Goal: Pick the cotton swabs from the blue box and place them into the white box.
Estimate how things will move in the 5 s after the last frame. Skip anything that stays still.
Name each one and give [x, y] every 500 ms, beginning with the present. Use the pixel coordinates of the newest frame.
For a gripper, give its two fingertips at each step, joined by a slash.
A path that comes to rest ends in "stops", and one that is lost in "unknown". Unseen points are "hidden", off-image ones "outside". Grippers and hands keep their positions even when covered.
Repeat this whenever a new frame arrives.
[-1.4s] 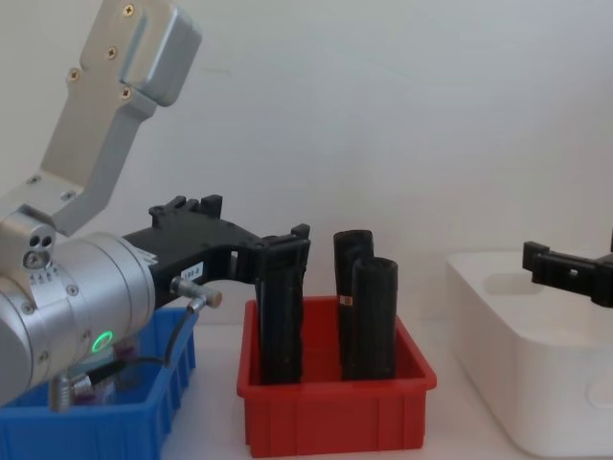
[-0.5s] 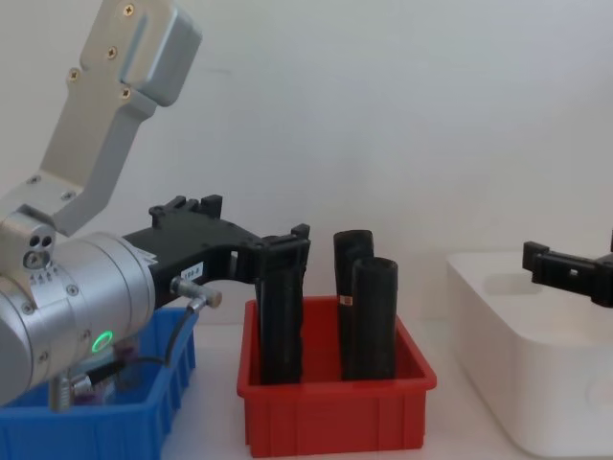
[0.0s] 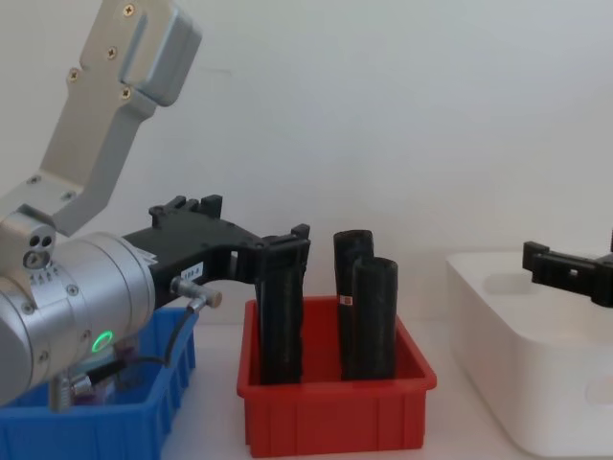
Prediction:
clear swab jar with teal lid: [90, 385] [90, 385] [90, 385] [90, 385] [90, 385] [90, 385] [90, 385] [91, 384] [91, 381] [100, 357] [137, 304]
left gripper: [302, 235]/[213, 206] [279, 246]/[193, 221] [257, 258]/[173, 236] [231, 274]/[149, 255] [189, 305]/[108, 288] [146, 336]/[68, 321] [119, 357]/[44, 344] [117, 362]/[51, 351] [115, 359]/[57, 349] [124, 330]/[71, 320] [162, 272]/[115, 264]

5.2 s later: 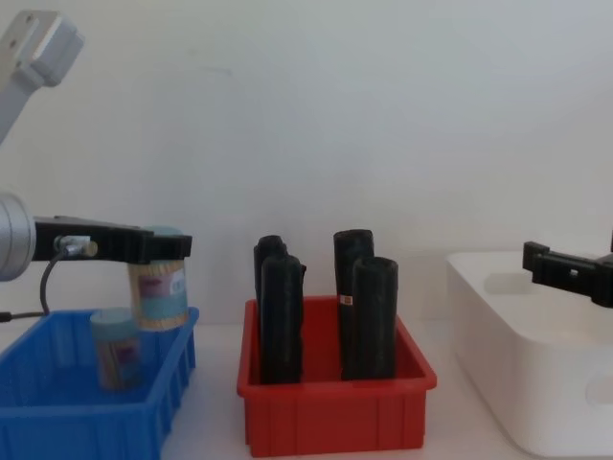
clear swab jar with teal lid: [158, 279] [216, 261] [273, 244] [293, 238] [299, 236] stops
left gripper: [184, 246]/[140, 239] [243, 221]/[199, 216] [302, 196]/[259, 193] [324, 187]/[280, 186] [330, 184]/[286, 183] [333, 183]/[288, 182] [333, 183]/[288, 182] [333, 183]/[288, 182] [333, 183]/[288, 182] [332, 183]/[288, 182] [336, 183]/[279, 180]
right gripper: [533, 256]/[611, 241] [533, 256]/[611, 241] [533, 256]/[611, 241] [520, 259]/[603, 240] [476, 264]/[555, 238] [416, 268]/[486, 233] [360, 267]/[421, 228] [312, 264]/[364, 224] [298, 254]/[347, 221] [293, 239]/[338, 216] [289, 233]/[330, 215]

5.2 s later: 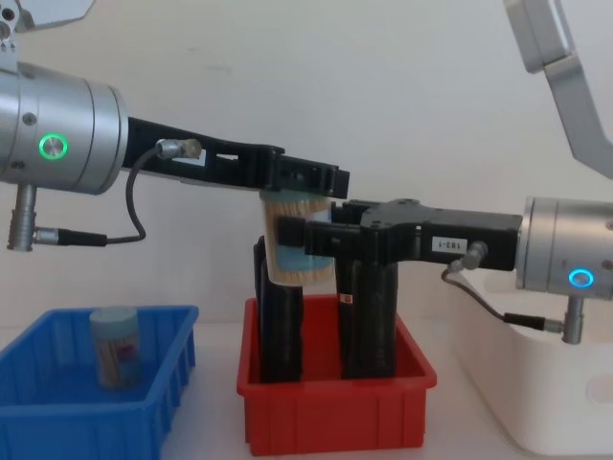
clear swab jar with teal lid: [297, 229] [303, 229] [342, 235] [416, 235] [492, 238] [561, 281] [591, 328] [599, 360] [605, 385] stops
left gripper: [341, 184]/[272, 178] [343, 184]/[263, 176] [343, 184]/[263, 176] [343, 184]/[263, 176] [343, 184]/[263, 176] [343, 184]/[263, 176] [342, 186]/[263, 178] [340, 189]/[261, 181] [335, 196]/[257, 185] [320, 215]/[238, 196] [308, 230]/[223, 204]
right gripper: [288, 231]/[329, 214] [294, 230]/[334, 214] [332, 241]/[372, 226] [405, 241]/[445, 228] [478, 244]/[520, 233] [545, 261]/[588, 250] [574, 268]/[611, 257] [580, 265]/[611, 253] [581, 263]/[611, 250] [562, 265]/[611, 250] [544, 263]/[611, 247]

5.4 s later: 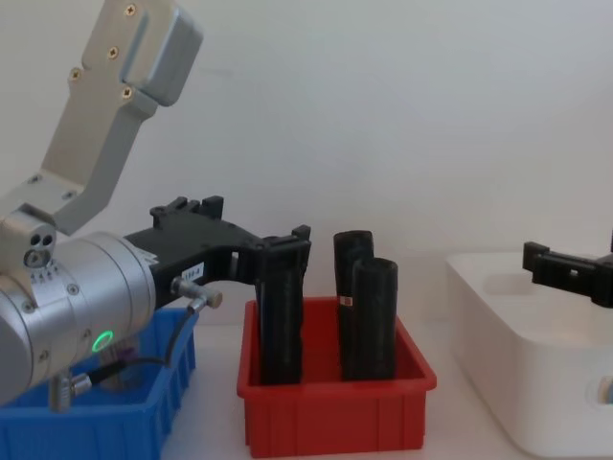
black roll of bags: [374, 338] [374, 338] [374, 338] [374, 338] [374, 338] [374, 338] [373, 338] [371, 337] [376, 303] [405, 234] [475, 186]
right gripper: [533, 257]/[611, 241] [532, 256]/[611, 241] [508, 267]/[590, 248] [457, 283]/[534, 260] [394, 285]/[464, 259] [358, 294]/[425, 267] [344, 301]/[402, 276] [346, 299]/[390, 282] [354, 261]/[396, 250] [386, 188]/[429, 183] [456, 138]/[501, 133]

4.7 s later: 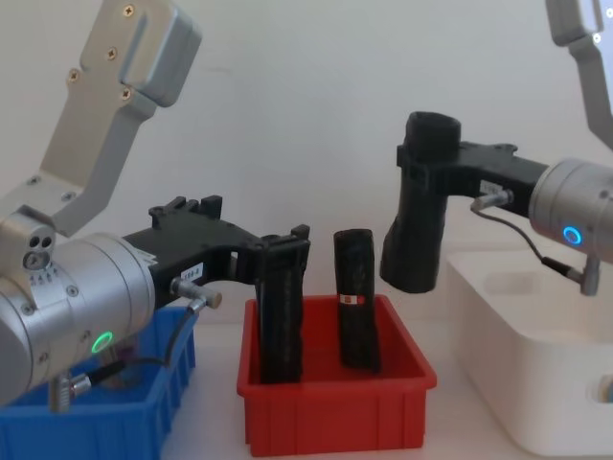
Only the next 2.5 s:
black roll of bags: [421, 203] [511, 175] [562, 267] [583, 364] [586, 383] [586, 383]
right gripper: [404, 156]/[447, 152] [490, 126]/[536, 121] [533, 144]/[582, 133] [536, 158]/[607, 142] [536, 164]/[611, 146] [537, 166]/[611, 148]

